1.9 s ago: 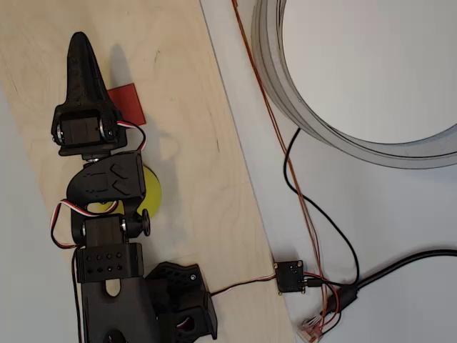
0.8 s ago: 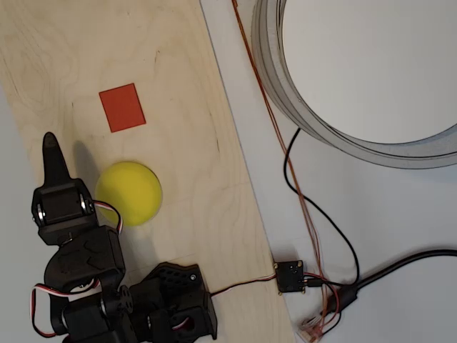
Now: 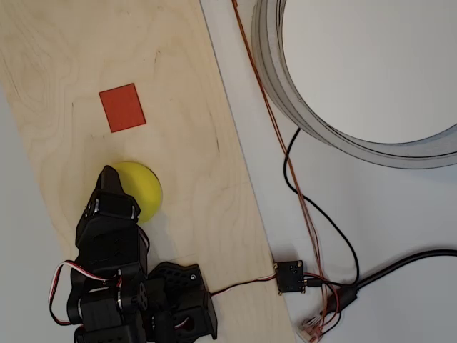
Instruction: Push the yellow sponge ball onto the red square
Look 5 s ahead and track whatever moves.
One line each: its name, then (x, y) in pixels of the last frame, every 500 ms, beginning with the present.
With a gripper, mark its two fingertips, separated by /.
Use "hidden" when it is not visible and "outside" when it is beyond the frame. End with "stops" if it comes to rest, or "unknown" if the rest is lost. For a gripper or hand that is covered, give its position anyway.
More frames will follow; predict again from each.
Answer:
gripper: (106, 169)/(106, 169) (105, 161)/(105, 161) (110, 168)/(123, 146) (106, 178)/(123, 156) (100, 172)/(114, 154) (97, 147)/(112, 128) (96, 164)/(111, 144) (95, 195)/(108, 177) (96, 195)/(108, 179) (98, 190)/(110, 173) (96, 187)/(107, 172)

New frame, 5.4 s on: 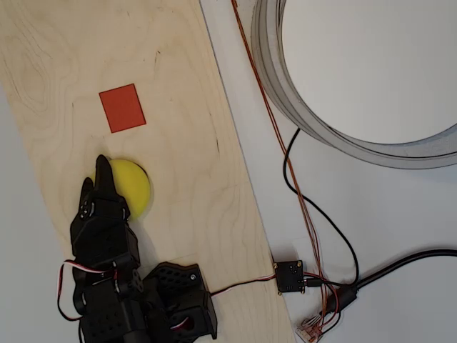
yellow sponge ball: (118, 191) (113, 196) (113, 196) (113, 196) (113, 196) (111, 194) (101, 194) (95, 196) stops
gripper: (90, 173)/(101, 157) (85, 137)/(95, 119) (85, 166)/(96, 147) (90, 192)/(100, 175) (92, 201)/(101, 185) (90, 190)/(98, 175) (82, 166)/(90, 150) (86, 122)/(94, 105) (79, 178)/(86, 162) (63, 210)/(69, 194) (69, 214)/(74, 201)

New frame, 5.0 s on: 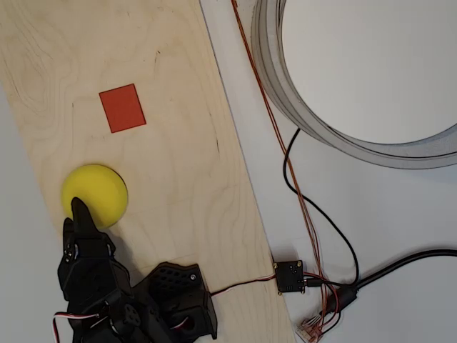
yellow sponge ball: (94, 197) (92, 194) (90, 195) (88, 197) (85, 197) (82, 197) (81, 197) (77, 193) (74, 191) (77, 190) (80, 190)
gripper: (69, 214)/(74, 201) (72, 194)/(78, 181) (64, 167)/(69, 154) (51, 118)/(56, 104) (52, 144)/(57, 129) (54, 191)/(59, 178) (66, 201)/(71, 189) (67, 191)/(72, 180) (60, 178)/(66, 165) (63, 151)/(69, 139) (88, 99)/(93, 87)

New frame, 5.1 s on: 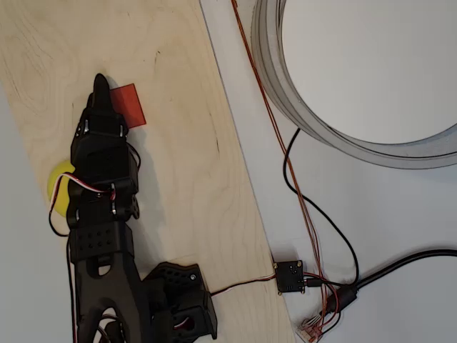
gripper: (95, 87)/(100, 75) (59, 162)/(66, 148) (37, 207)/(41, 193) (26, 234)/(27, 220) (33, 221)/(34, 207) (39, 197)/(41, 185) (32, 166)/(28, 156) (28, 162)/(21, 155) (1, 188)/outside outside (1, 174)/outside

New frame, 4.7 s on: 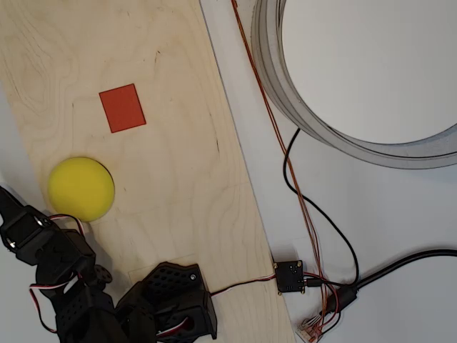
yellow sponge ball: (81, 189) (81, 189) (80, 187) (87, 170) (95, 152) (94, 147) (95, 151) stops
gripper: outside (10, 165)/(6, 162) (13, 151)/(11, 149) (18, 128)/(17, 127) (37, 86)/(36, 85) (46, 55)/(45, 54) (27, 86)/(25, 84) (27, 135)/(27, 131) (34, 155)/(35, 151) (62, 159)/(63, 154) (63, 157)/(65, 151)

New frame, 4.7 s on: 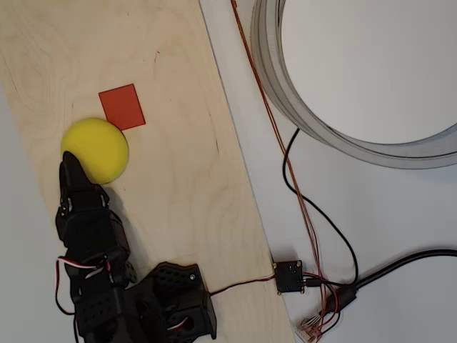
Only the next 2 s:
gripper: (65, 158)/(66, 153) (61, 152)/(63, 147) (60, 139)/(62, 133) (57, 152)/(59, 146) (67, 165)/(68, 159)

